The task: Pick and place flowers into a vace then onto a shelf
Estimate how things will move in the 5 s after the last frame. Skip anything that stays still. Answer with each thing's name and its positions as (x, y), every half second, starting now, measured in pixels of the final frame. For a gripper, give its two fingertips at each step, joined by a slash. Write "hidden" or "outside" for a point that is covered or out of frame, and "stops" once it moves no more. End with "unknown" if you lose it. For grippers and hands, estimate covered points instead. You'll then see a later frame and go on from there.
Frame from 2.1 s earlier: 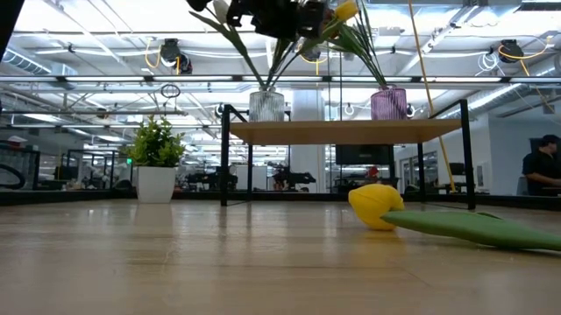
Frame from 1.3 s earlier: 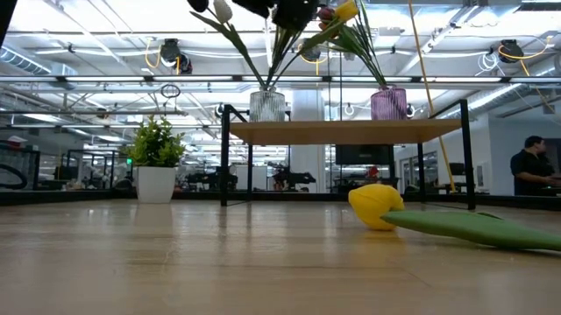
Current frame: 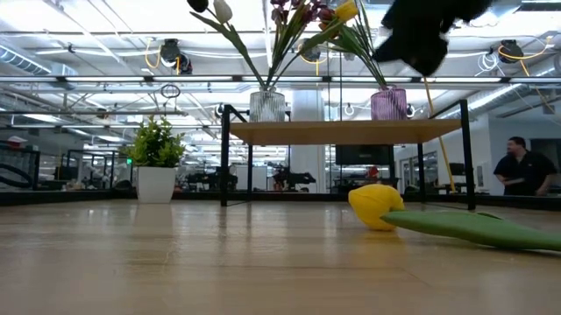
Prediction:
yellow tulip with green stem: (469, 223) (465, 224) (462, 225) (419, 145) (421, 3) (406, 4) (390, 4) (374, 10) (371, 18) (396, 21) (411, 23)
robot's right gripper: outside/(368, 23) (407, 149)/(399, 170) (404, 191)/(393, 200) (375, 110)/(375, 111) outside outside outside outside outside outside outside

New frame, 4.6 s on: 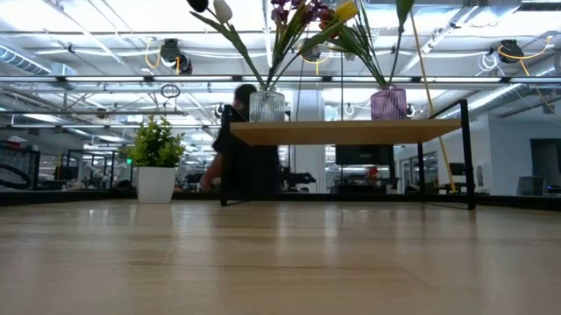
yellow tulip with green stem: (402, 21) (413, 24) (423, 26) stops
robot's left gripper: outside outside outside outside outside outside outside (95, 29)/outside stops
robot's right gripper: outside outside outside outside outside outside outside/(461, 1) outside/(458, 22) stops

